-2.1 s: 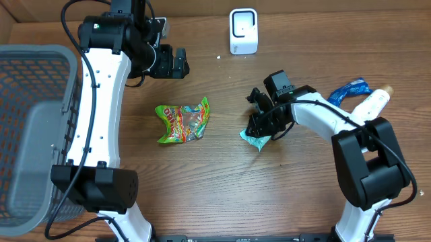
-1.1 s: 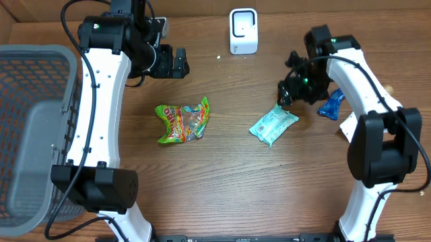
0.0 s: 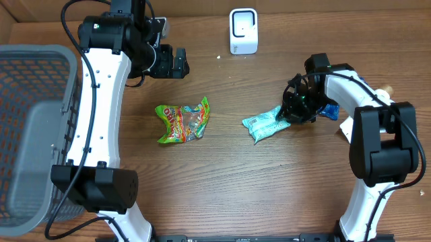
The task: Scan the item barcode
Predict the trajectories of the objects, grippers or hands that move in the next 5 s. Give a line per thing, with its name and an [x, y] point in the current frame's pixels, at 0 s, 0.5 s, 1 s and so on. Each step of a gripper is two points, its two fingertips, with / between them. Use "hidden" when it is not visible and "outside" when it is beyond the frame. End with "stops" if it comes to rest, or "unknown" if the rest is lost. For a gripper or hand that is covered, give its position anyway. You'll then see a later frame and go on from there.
teal packet: [267, 124] [267, 124] [266, 124] [265, 117] [262, 100] [263, 88] [275, 82] [293, 51] hidden hidden hidden
robot's right gripper: [277, 119]/[281, 121] [271, 119]/[284, 119] [271, 117]/[282, 114] [273, 120]/[274, 121] [270, 105]/[270, 105] [280, 82]/[280, 82] [287, 80]/[287, 80] [311, 60]/[311, 60] outside outside [255, 1]/[255, 1]

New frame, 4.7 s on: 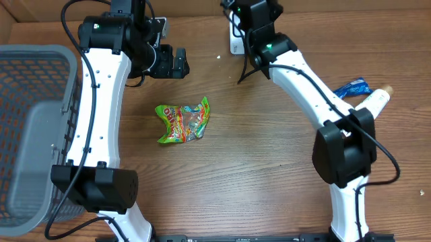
teal packet: hidden hidden [238, 1] [246, 1] [254, 9] [301, 45] [335, 73] [351, 91] [364, 105] stops
robot's right gripper: [262, 2]/[262, 2] [252, 3]/[252, 3] [245, 5]/[245, 5] [253, 6]/[253, 6] [251, 22]/[251, 22] [303, 41]/[303, 41] [370, 86]/[370, 86] [362, 89]/[385, 111] [301, 64]/[322, 77] [218, 100]/[231, 103] [200, 125]/[206, 126]

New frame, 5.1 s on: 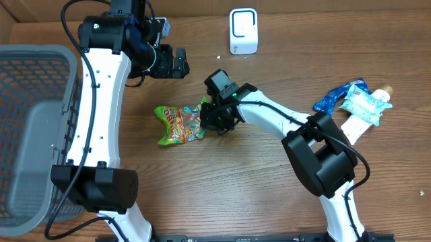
green Haribo candy bag: [182, 123] [215, 113] [234, 107] [234, 107] [232, 113] [241, 112] [241, 105] [240, 102] [228, 114] stops
robot's right gripper: [205, 127]/[205, 127] [255, 107]/[268, 110] [227, 90]/[248, 84] [225, 106]/[247, 91] [225, 120]/[240, 104] [239, 115]/[241, 114] [230, 94]/[231, 94] [235, 101]/[239, 105] [259, 81]/[272, 81] [219, 123]/[238, 108] [211, 131]/[230, 112]

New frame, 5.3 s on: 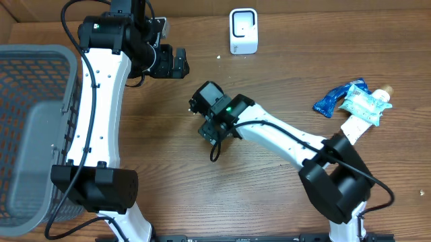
green Haribo candy bag: hidden hidden hidden [222, 84] [231, 100] [259, 109] [275, 108] stops
robot's right gripper: [210, 134]/[226, 115] [215, 134]/[227, 115] [227, 117]/[227, 116] [223, 93]/[224, 93] [224, 102]/[225, 102] [249, 102]/[256, 106] [260, 96]/[277, 102] [278, 114]/[290, 115] [276, 125]/[291, 122] [265, 130]/[280, 119] [272, 123]/[278, 119]

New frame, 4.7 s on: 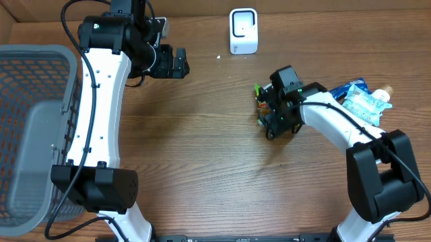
green Haribo candy bag: [277, 107] [273, 104] [242, 119] [214, 134] [238, 131] [265, 123] [265, 123] [265, 123] [266, 118] [271, 92] [271, 24]
robot's right gripper: [268, 130]/[283, 118] [275, 122]/[275, 121] [244, 124]/[244, 124] [215, 138]/[215, 138] [246, 126]/[249, 127] [248, 108]/[266, 111] [264, 109]/[291, 105] [259, 121]/[280, 116] [265, 119]/[265, 119] [280, 75]/[280, 75] [278, 11]/[278, 11]

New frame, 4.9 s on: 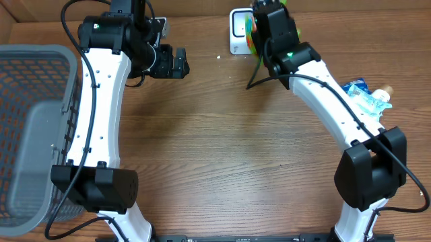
green Haribo candy bag: [271, 28] [271, 5] [250, 8] [252, 5] [254, 5] [253, 9] [255, 17] [259, 38] [292, 75] [325, 113] [324, 121]
robot's right gripper: [275, 24]/[275, 24] [266, 3]/[266, 3] [247, 14]/[247, 14] [252, 5]/[252, 5] [252, 9]/[252, 8] [252, 10]/[252, 10] [253, 11]/[253, 11] [258, 21]/[258, 21] [316, 72]/[316, 72] [329, 109]/[335, 110] [322, 96]/[344, 103]

